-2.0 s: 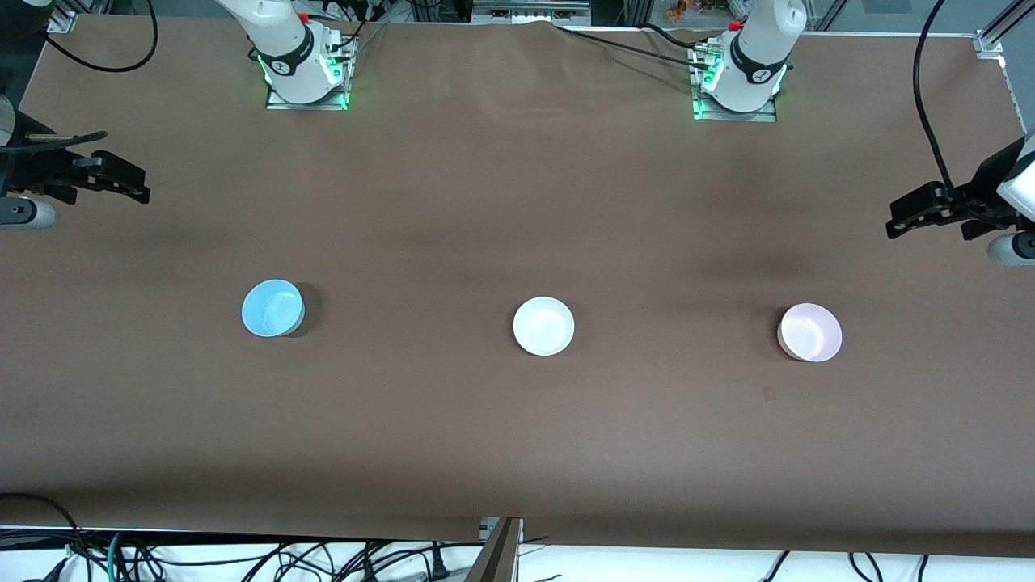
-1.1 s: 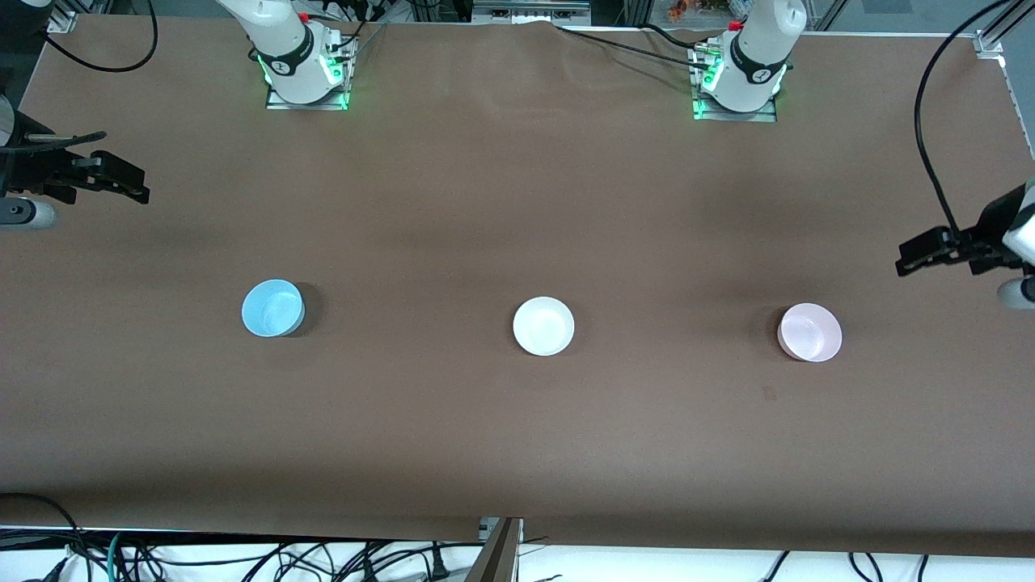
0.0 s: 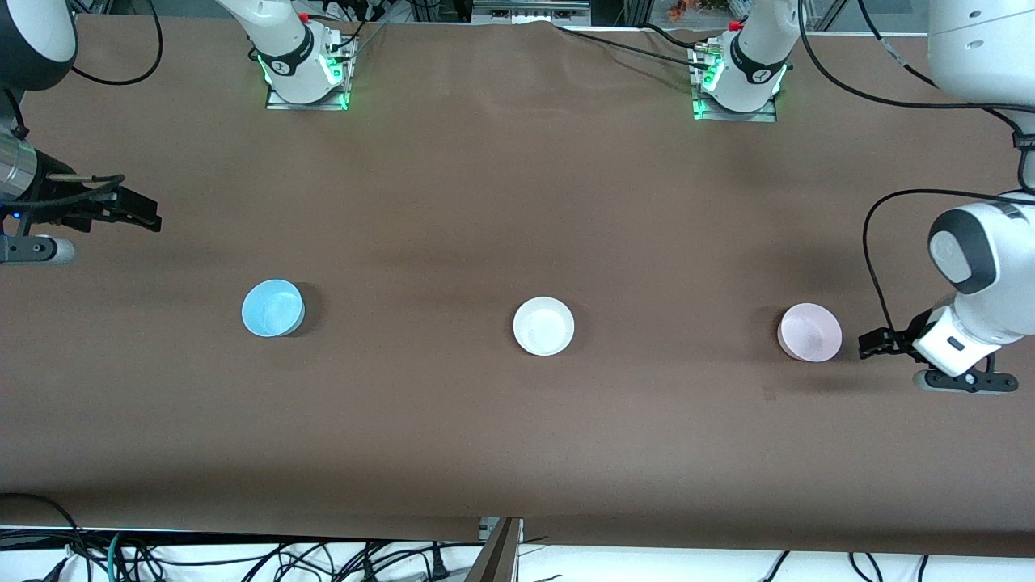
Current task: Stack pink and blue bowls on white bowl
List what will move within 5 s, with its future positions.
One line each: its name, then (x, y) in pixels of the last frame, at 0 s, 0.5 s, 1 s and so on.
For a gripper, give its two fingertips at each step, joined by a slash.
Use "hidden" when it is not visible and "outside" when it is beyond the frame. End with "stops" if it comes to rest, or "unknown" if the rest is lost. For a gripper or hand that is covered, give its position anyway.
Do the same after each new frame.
pink bowl: (810, 331) (810, 331) (810, 331) (810, 331) (810, 331) (810, 328) (809, 323) (795, 326) (745, 328) (693, 327) (615, 299)
robot's left gripper: (863, 354)/(913, 357) (837, 351)/(881, 353) (828, 337)/(870, 338) (827, 332)/(866, 332) (827, 326)/(856, 326) (828, 324)/(844, 324) (834, 324)/(836, 324) (839, 331)/(840, 331) (810, 342)/(812, 342) (718, 324)/(719, 324) (634, 292)/(635, 292)
robot's right gripper: (91, 226)/(155, 226) (103, 253)/(164, 254) (127, 283)/(183, 284) (173, 316)/(222, 316) (197, 317)/(241, 318) (210, 317)/(251, 318) (219, 316)/(258, 315) (222, 316)/(259, 314) (234, 316)/(255, 315) (241, 315)/(252, 314) (253, 311)/(254, 311)

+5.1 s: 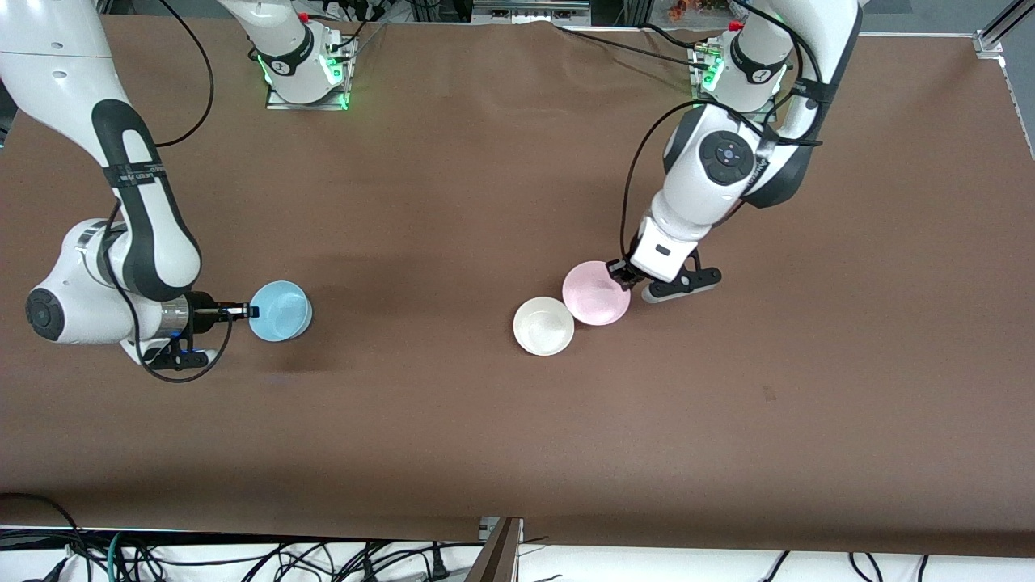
blue bowl: (280, 310) (285, 312) (312, 314) (324, 313) (335, 311) (345, 310) (350, 310) (376, 312) (417, 314) (467, 316) (517, 318)
pink bowl: (597, 293) (560, 289) (544, 305) (543, 313) (542, 321) (542, 329) stops
robot's left gripper: (623, 287)/(625, 286) (586, 281)/(587, 281) (569, 295)/(570, 294) (565, 306)/(566, 306) (565, 316)/(566, 316) (565, 318)/(566, 318) (564, 321)/(565, 320) (555, 324)/(573, 317) (558, 311)/(580, 303) (616, 293)/(642, 282) (716, 297)/(746, 290)
robot's right gripper: (253, 312)/(254, 312) (256, 315)/(257, 315) (285, 316)/(286, 316) (305, 313)/(306, 313) (311, 312)/(312, 312) (317, 310)/(318, 310) (322, 310)/(323, 310) (326, 309)/(327, 309) (371, 309)/(372, 309) (444, 310)/(444, 310) (496, 308)/(497, 308)

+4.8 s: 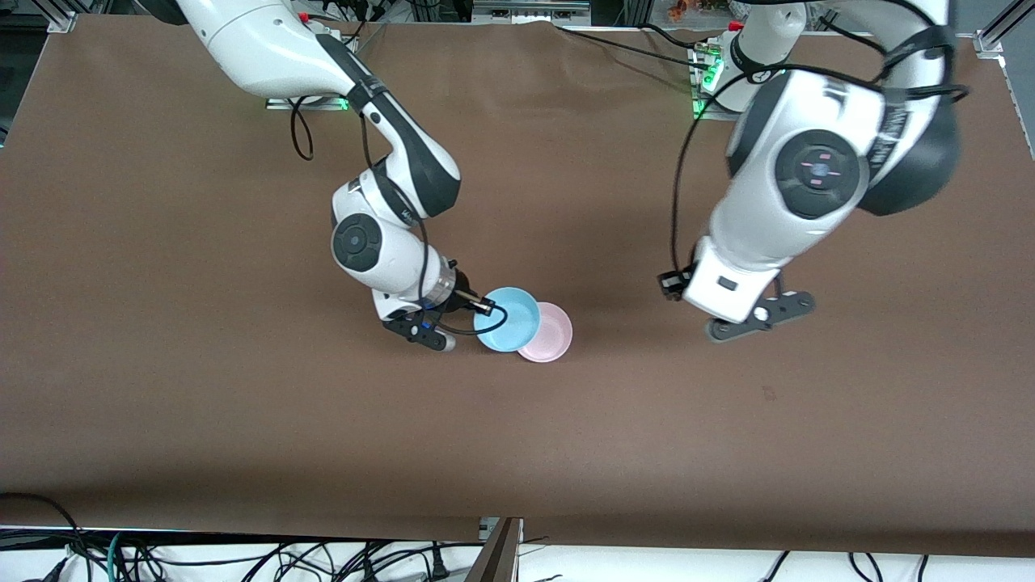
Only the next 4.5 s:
blue bowl: (506, 318) (536, 318) (542, 318) (541, 325) stops
robot's left gripper: (673, 293)/(701, 285) (796, 303)/(829, 299) (866, 292)/(904, 290) (894, 270)/(945, 265) (892, 269)/(957, 263) (896, 279)/(961, 272) (891, 284)/(958, 279) (859, 268)/(926, 266) (838, 253)/(902, 253) (843, 241)/(907, 242)
robot's right gripper: (480, 310)/(481, 310) (511, 308)/(512, 309) (516, 308)/(516, 308) (511, 315)/(512, 315) (515, 318)/(516, 318) (511, 316)/(521, 320) (478, 312)/(516, 327) (339, 316)/(387, 313) (187, 283)/(246, 272) (86, 215)/(156, 209)

